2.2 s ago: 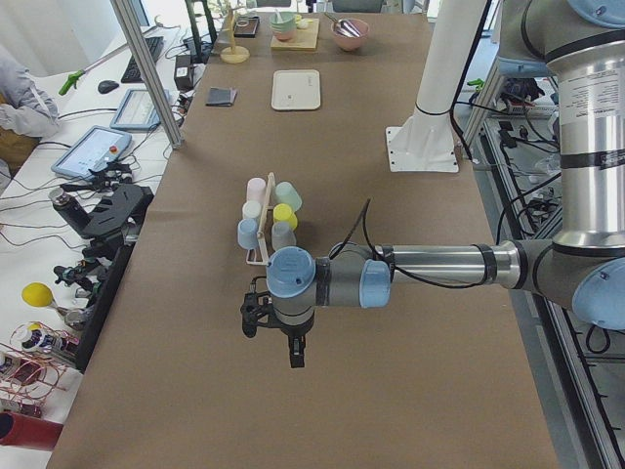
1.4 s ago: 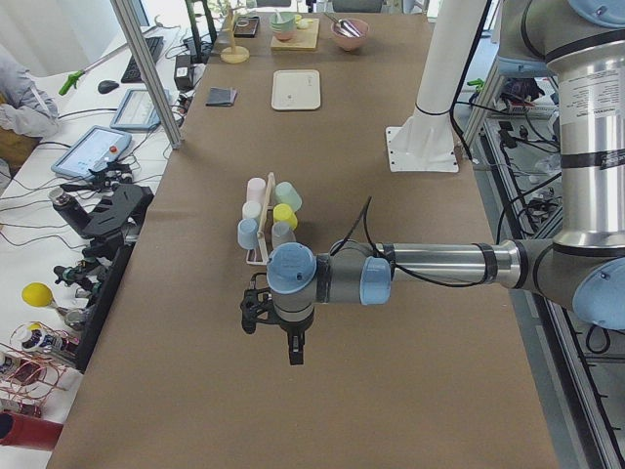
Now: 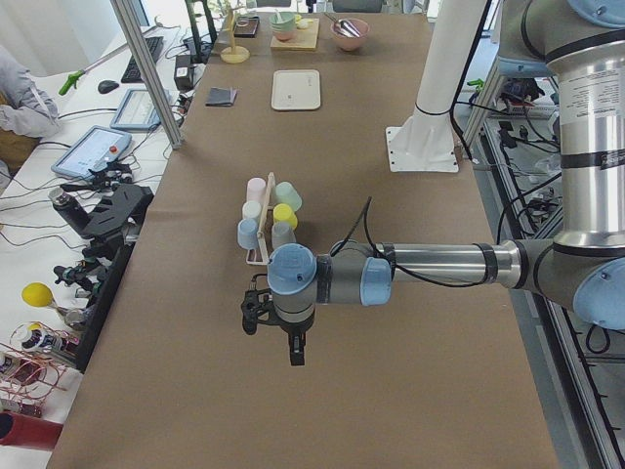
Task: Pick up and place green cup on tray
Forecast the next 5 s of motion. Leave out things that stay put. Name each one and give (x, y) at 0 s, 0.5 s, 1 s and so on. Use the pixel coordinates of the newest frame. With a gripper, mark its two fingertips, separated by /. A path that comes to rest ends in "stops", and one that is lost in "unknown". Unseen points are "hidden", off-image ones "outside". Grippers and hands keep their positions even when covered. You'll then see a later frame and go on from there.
robot's left gripper: (298, 357)/(298, 320) (298, 361)/(299, 325) (289, 363)/(290, 326) (283, 336)/(285, 301) (268, 283)/(275, 256) (262, 233)/(275, 212) (267, 208)/(285, 194) (273, 190)/(298, 186) (272, 179)/(300, 184) (277, 179)/(304, 188) (278, 181)/(303, 191)
robot's right gripper: (310, 14)/(314, 5) (306, 14)/(310, 6) (300, 28)/(304, 21) (296, 51)/(298, 43) (292, 65)/(293, 57) (294, 73)/(295, 65) (295, 74)/(296, 68) stops

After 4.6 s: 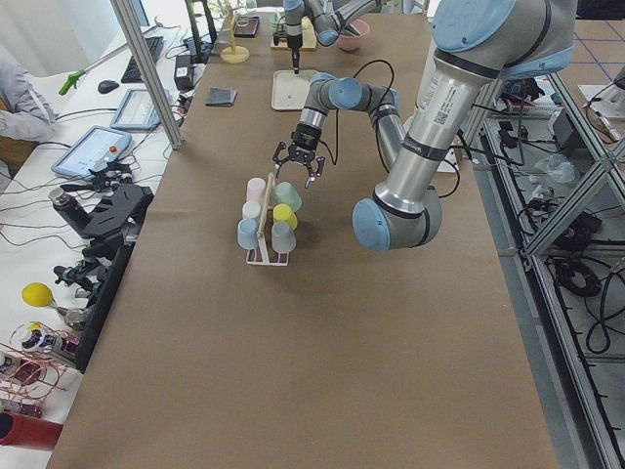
cream rectangular tray: (296, 90) (296, 90) (296, 90) (296, 90) (296, 90) (292, 88) (284, 87) (275, 87) (274, 107) (274, 124) (275, 133)
robot's left gripper: (278, 179)/(304, 189) (279, 181)/(303, 191) (280, 178)/(303, 188) (283, 177)/(303, 187) (277, 180)/(296, 189) (280, 184)/(299, 193) (279, 187)/(299, 197) (276, 187)/(295, 198) (274, 188)/(292, 199) (274, 190)/(290, 199) (275, 185)/(290, 194)
robot's right gripper: (296, 74)/(297, 71) (297, 74)/(297, 71) (298, 74)/(298, 71) (298, 73)/(298, 72) (298, 73)/(298, 72) (295, 66)/(295, 66) (290, 61)/(290, 61) (279, 66)/(279, 66) (275, 85)/(276, 85) (284, 104)/(284, 104) (283, 113)/(284, 113)

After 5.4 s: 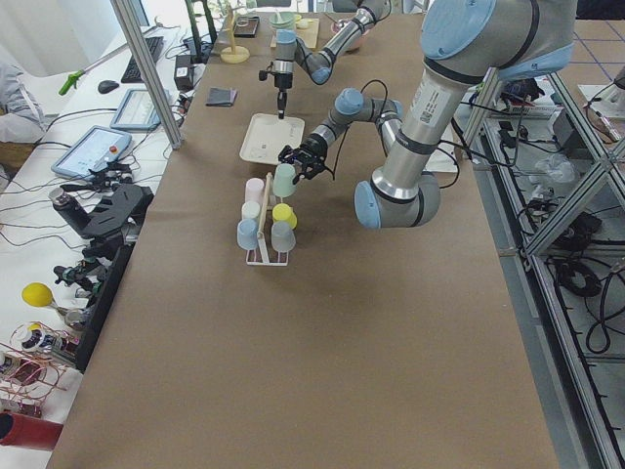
pale green cup: (284, 181) (289, 169) (286, 157) (282, 144) (279, 135) (276, 127) (274, 122) (272, 131) (269, 132) (267, 133) (264, 134)
robot's left gripper: (277, 173)/(293, 183) (281, 162)/(298, 173) (288, 161)/(303, 173) (282, 150)/(291, 154) (274, 134)/(280, 129) (272, 122)/(276, 113) (276, 131)/(280, 121) (274, 140)/(277, 130) (269, 141)/(272, 131) (265, 143)/(267, 133) (264, 144)/(266, 135)
robot's right gripper: (280, 119)/(281, 119) (283, 125)/(284, 124) (279, 117)/(282, 114) (272, 85)/(277, 84) (266, 59)/(270, 57) (277, 40)/(277, 31) (305, 14)/(302, 2) (320, 7)/outside (316, 8)/outside (316, 8)/outside (312, 4)/outside

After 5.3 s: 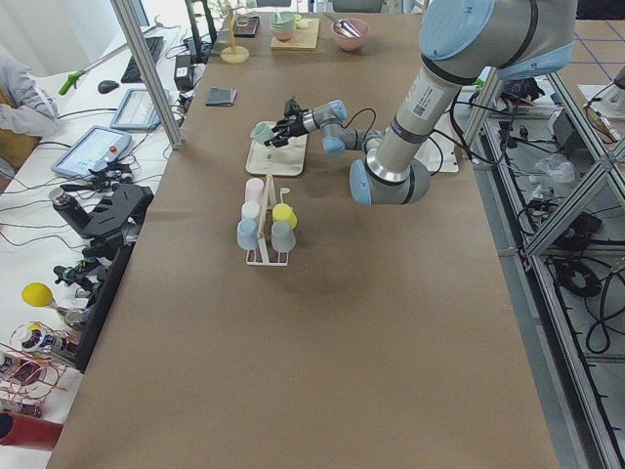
pale green cup: (263, 135) (266, 136) (268, 136) (271, 137) (276, 138) (280, 138) (284, 139) stops
robot's left gripper: (266, 144)/(268, 134) (268, 145)/(270, 135) (270, 145)/(272, 135) (273, 146)/(275, 136) (276, 146)/(278, 135) (280, 147)/(282, 136) (282, 149)/(285, 136) (285, 148)/(288, 133) (285, 137)/(289, 121) (274, 124)/(279, 107) (249, 111)/(261, 98)

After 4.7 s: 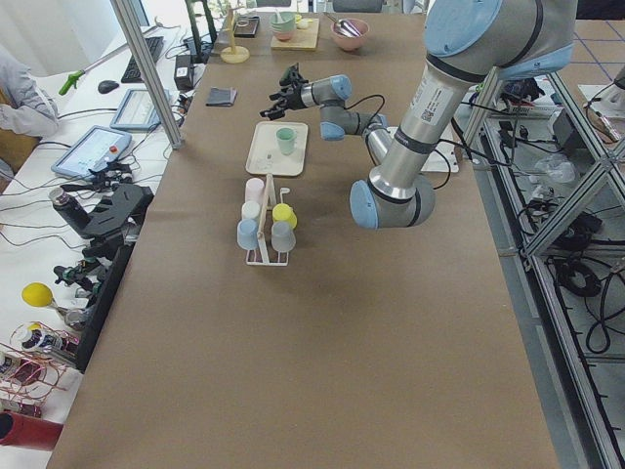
robot's left gripper: (262, 115)/(270, 100) (232, 128)/(245, 115) (210, 193)/(221, 173) (233, 269)/(237, 241) (271, 317)/(271, 284) (284, 340)/(284, 304) stops

